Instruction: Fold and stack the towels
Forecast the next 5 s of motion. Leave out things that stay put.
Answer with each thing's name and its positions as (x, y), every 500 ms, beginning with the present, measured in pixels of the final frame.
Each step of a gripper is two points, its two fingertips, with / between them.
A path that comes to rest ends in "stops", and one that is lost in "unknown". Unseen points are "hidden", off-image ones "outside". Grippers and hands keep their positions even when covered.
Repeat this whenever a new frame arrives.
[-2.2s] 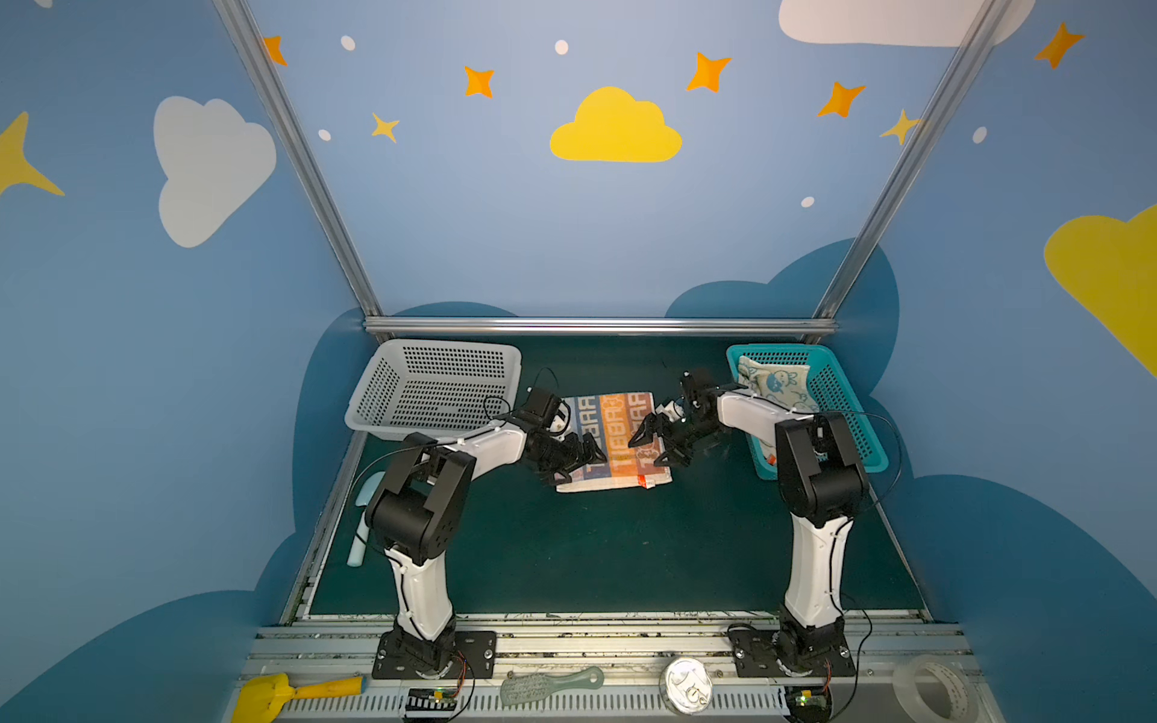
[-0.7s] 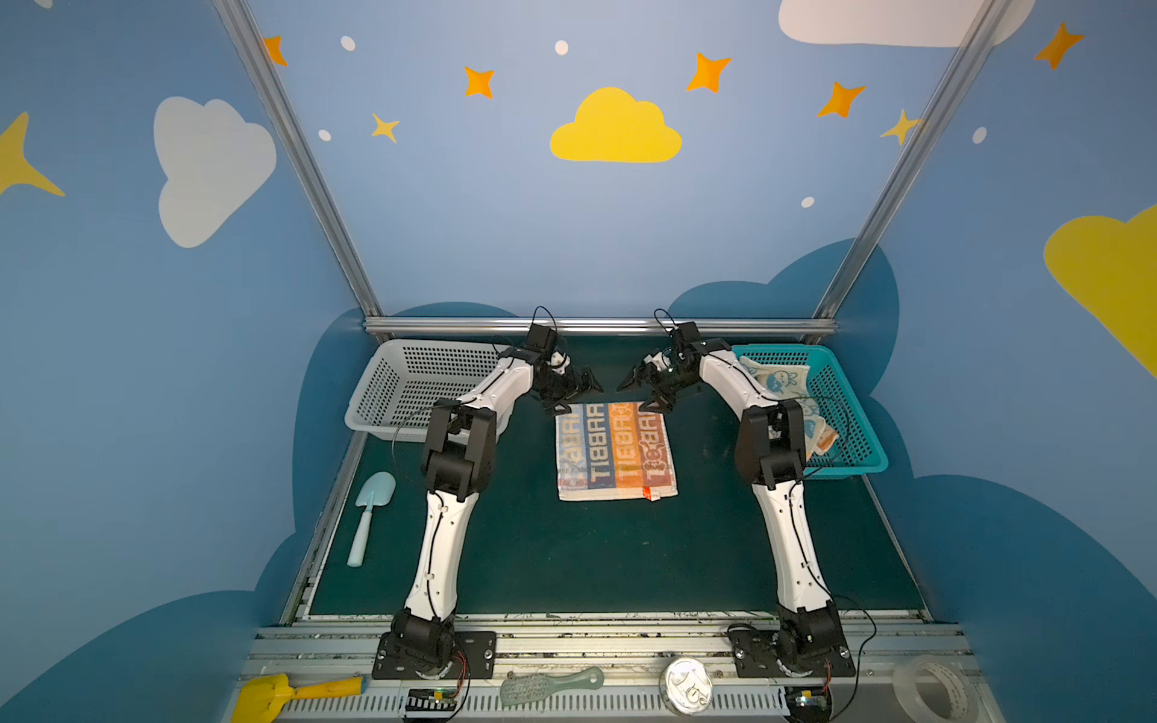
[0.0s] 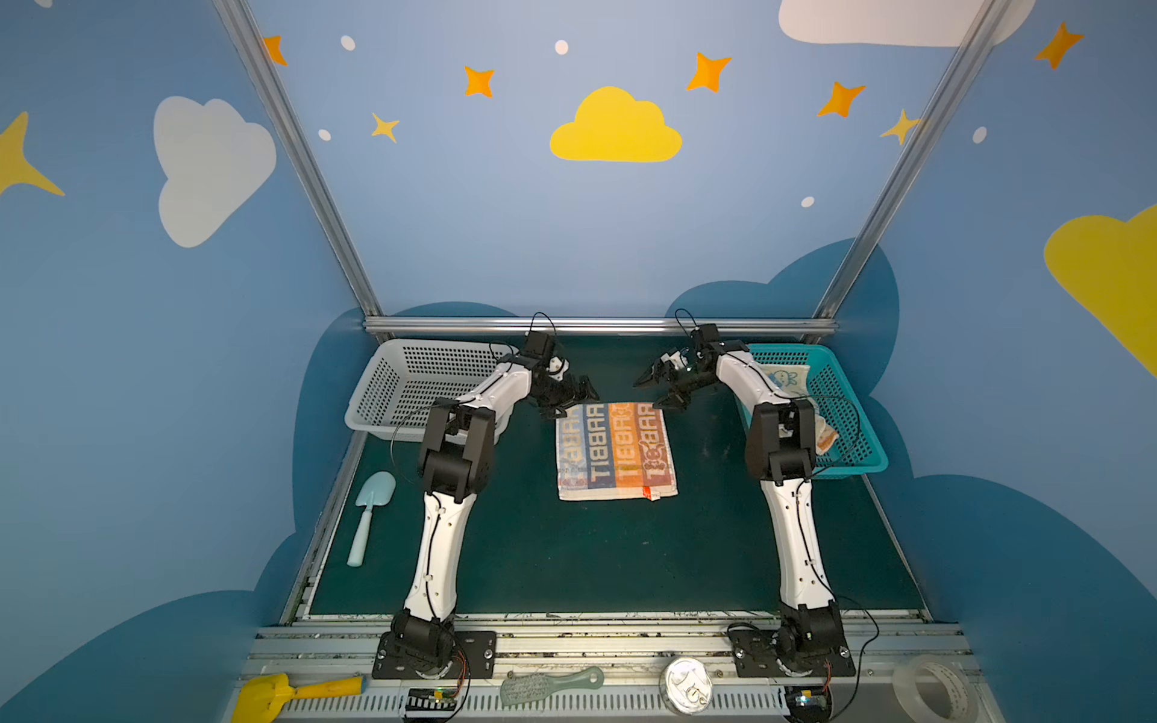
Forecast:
robot's left gripper: (565, 412)/(596, 398) (562, 394)/(600, 397) (556, 387)/(595, 401) (564, 392)/(602, 406) (563, 399)/(602, 408) (548, 409)/(585, 410) (550, 406)/(578, 405) (547, 407)/(566, 406) (557, 404)/(566, 404) stops
robot's right gripper: (636, 385)/(654, 404) (653, 373)/(676, 387) (645, 398)/(664, 400) (650, 402)/(664, 403) (649, 402)/(651, 402) (652, 402)/(652, 402) (655, 403)/(655, 403) (658, 403)/(658, 403) (659, 403)/(659, 403) (660, 403)/(660, 403) (666, 398)/(666, 398)

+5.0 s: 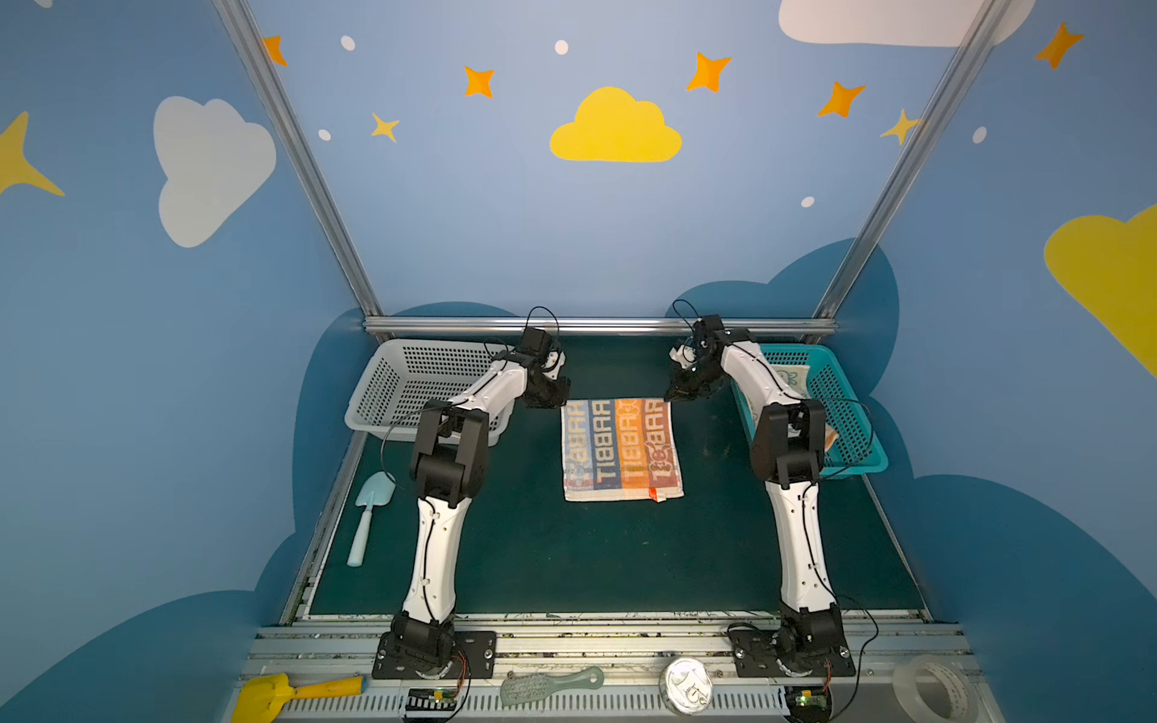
robot's left gripper: (563, 400)/(563, 400) (562, 406)/(562, 406) (561, 464)/(561, 464) (558, 437)/(558, 437) (555, 417)/(555, 417) (552, 439)/(552, 439) (546, 443)/(561, 440) (555, 426)/(592, 418) (570, 460)/(601, 445) (577, 470)/(610, 457) (556, 447)/(594, 439)
robot's right gripper: (666, 398)/(666, 398) (675, 410)/(675, 410) (674, 461)/(675, 461) (663, 448)/(663, 448) (667, 433)/(667, 433) (666, 458)/(666, 458) (662, 461)/(667, 463) (643, 435)/(670, 446) (628, 449)/(651, 467) (639, 450)/(662, 468) (654, 438)/(683, 452)

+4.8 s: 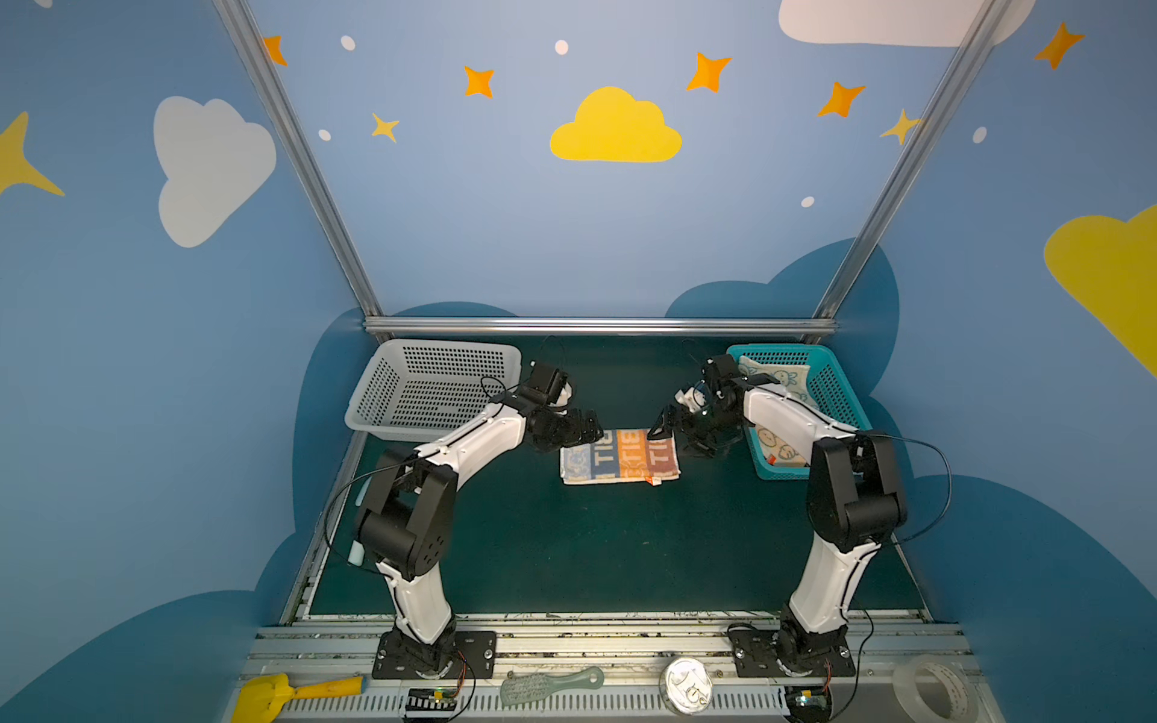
striped lettered towel: (618, 455) (618, 455) (622, 455) (615, 451) (569, 410) (519, 397) (483, 390) (469, 395) (456, 399) (447, 401) (445, 401)
robot's left gripper: (563, 443)/(600, 434) (557, 459)/(594, 452) (569, 460)/(590, 457) (573, 453)/(574, 453) (537, 393)/(537, 393) (475, 369)/(475, 369) (438, 380)/(439, 381) (438, 389)/(439, 389) (416, 383)/(417, 383) (412, 394)/(413, 394) (391, 382)/(419, 394)
robot's right gripper: (650, 438)/(677, 453) (655, 448)/(684, 462) (643, 448)/(672, 463) (635, 447)/(663, 462) (608, 418)/(636, 430) (573, 397)/(602, 403) (553, 402)/(582, 404) (543, 397)/(572, 397) (541, 399)/(570, 397) (544, 402)/(573, 401) (549, 405)/(578, 404)

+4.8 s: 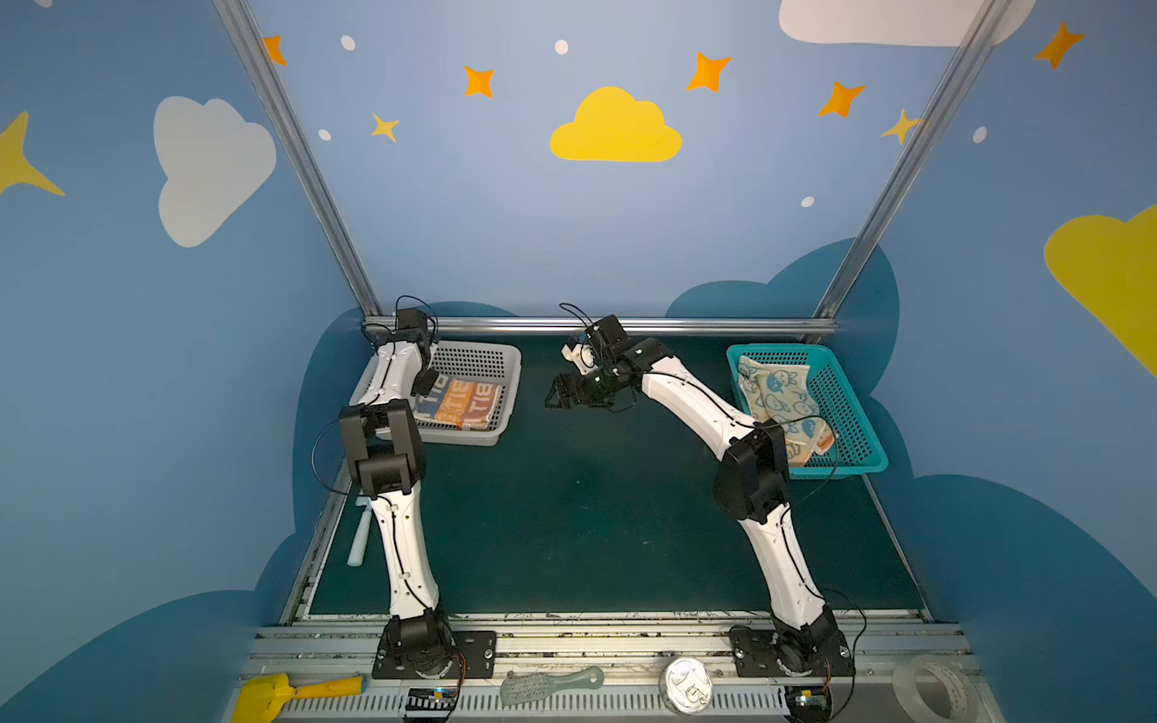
cream and blue bunny towel: (783, 408) (783, 408) (783, 410) (783, 411) (783, 412) (782, 411) (760, 393) (663, 387) (606, 415) (581, 416) (582, 418)
robot's left gripper: (405, 388)/(407, 389) (390, 371)/(428, 387) (503, 292)/(534, 325) (652, 344)/(671, 382) (660, 366)/(686, 401) (655, 372)/(682, 406) (611, 349)/(649, 378) (528, 394)/(576, 410) (531, 411)/(574, 414) (547, 414)/(582, 416) (565, 417)/(586, 417)
robot's right gripper: (547, 403)/(576, 402) (557, 400)/(589, 398) (683, 366)/(724, 371) (749, 382)/(787, 398) (735, 386)/(750, 394) (745, 386)/(745, 386) (709, 331)/(709, 331) (607, 317)/(607, 317) (586, 324)/(586, 325) (603, 328)/(603, 328) (609, 328)/(609, 328)

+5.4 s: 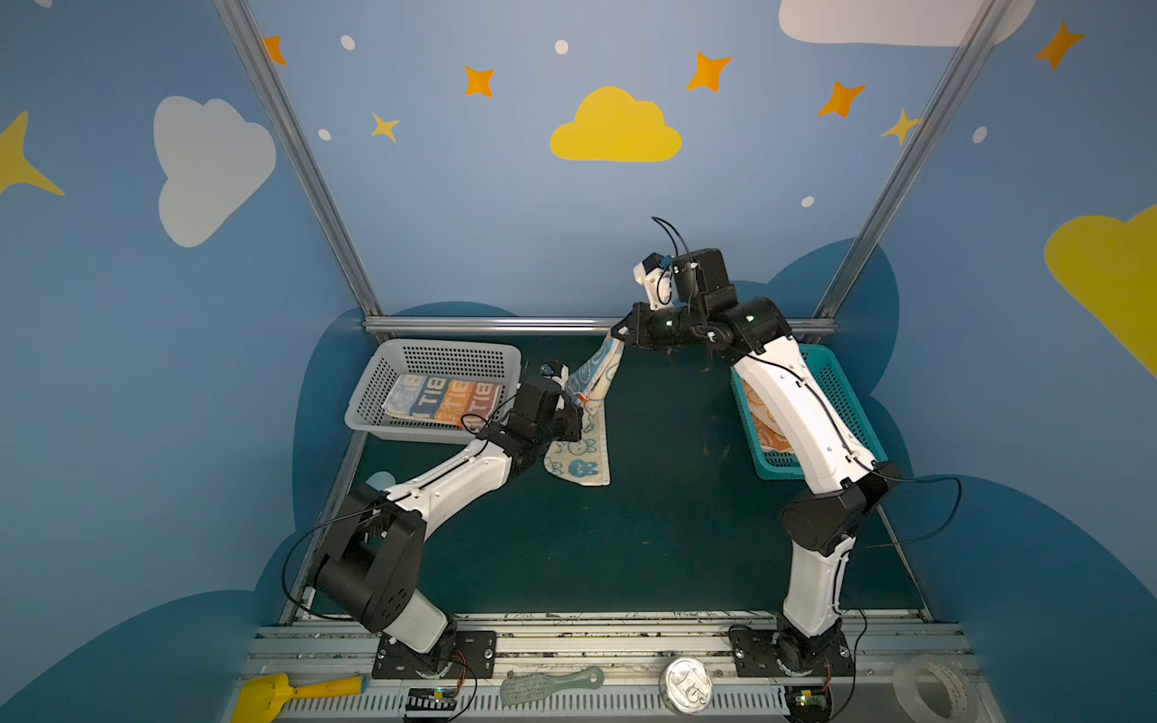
cream and blue bunny towel: (582, 419) (586, 419) (588, 405) (598, 381) (608, 416) (600, 445) (604, 441) (606, 450) (606, 457) (607, 466) (607, 455)
robot's left gripper: (570, 409)/(580, 409) (573, 391)/(573, 391) (566, 368)/(566, 368) (528, 310)/(528, 310) (541, 338)/(541, 338) (551, 335)/(551, 335) (571, 350)/(571, 350) (567, 412)/(567, 412) (550, 447)/(550, 447) (552, 478)/(552, 478) (557, 475)/(557, 475)
robot's right gripper: (613, 330)/(613, 330) (618, 329)/(618, 329) (629, 322)/(629, 322) (665, 296)/(665, 296) (690, 331)/(690, 331) (658, 334)/(658, 334) (658, 356)/(658, 356) (655, 430)/(655, 430) (647, 453)/(647, 453) (648, 480)/(649, 480) (652, 463)/(652, 463)

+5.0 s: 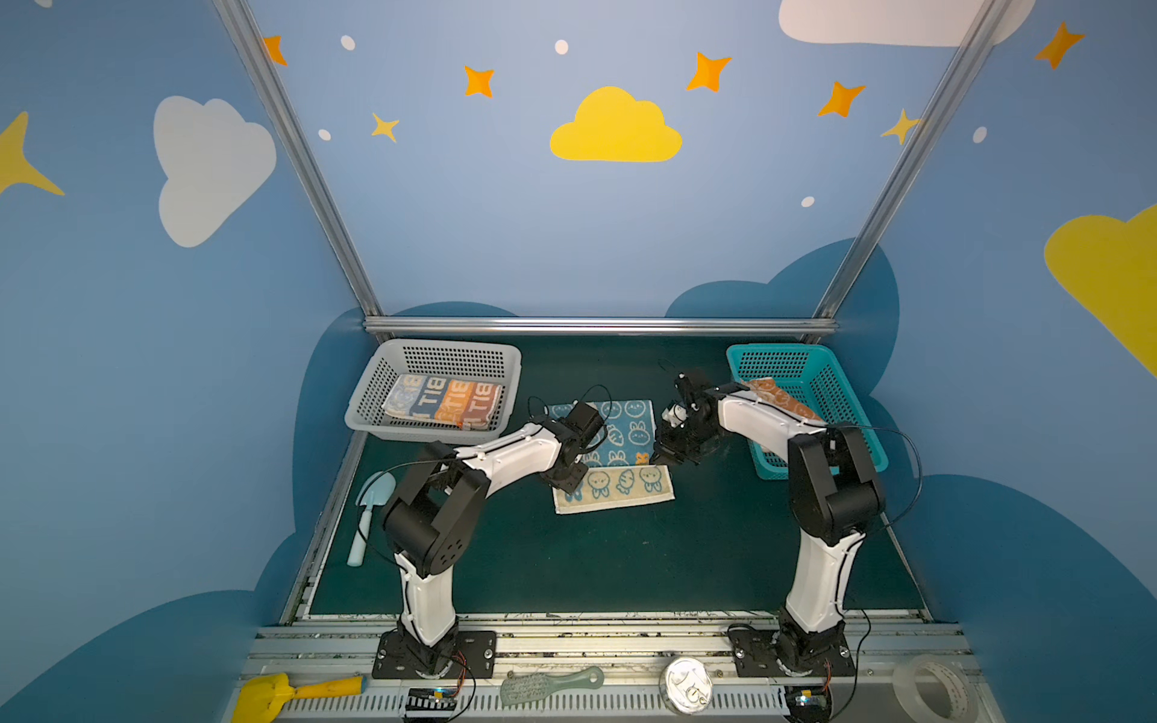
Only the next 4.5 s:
robot's left gripper: (557, 475)/(557, 475) (566, 475)/(566, 475) (570, 495)/(570, 495) (562, 433)/(562, 433) (566, 461)/(566, 461) (570, 477)/(570, 477) (570, 478)/(570, 478) (581, 470)/(581, 470) (586, 491)/(586, 492) (576, 456)/(609, 486)
robot's right gripper: (652, 463)/(652, 463) (666, 457)/(666, 457) (666, 484)/(667, 484) (653, 427)/(653, 427) (664, 453)/(664, 453) (664, 468)/(664, 468) (662, 467)/(662, 468) (670, 448)/(670, 449) (671, 465)/(675, 467) (665, 462)/(680, 469)

